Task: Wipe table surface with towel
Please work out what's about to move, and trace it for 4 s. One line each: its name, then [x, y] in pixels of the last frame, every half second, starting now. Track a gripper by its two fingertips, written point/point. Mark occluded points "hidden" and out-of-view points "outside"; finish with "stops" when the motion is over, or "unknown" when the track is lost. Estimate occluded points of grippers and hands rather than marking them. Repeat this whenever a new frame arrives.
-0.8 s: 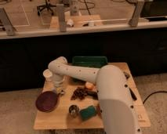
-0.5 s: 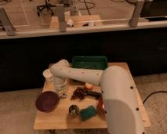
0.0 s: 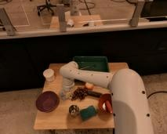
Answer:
small grey towel: [65, 95] [67, 92] [67, 91] [66, 89] [64, 90] [59, 92] [58, 94] [62, 95] [66, 92]
robot's right gripper: [66, 98]/[65, 97] [67, 95]/[67, 94] [67, 94]/[67, 94] [66, 92]/[66, 92] [62, 89]/[61, 88] [57, 91]/[57, 91] [58, 96]/[57, 96] [62, 97]/[62, 97] [66, 95]/[66, 94]

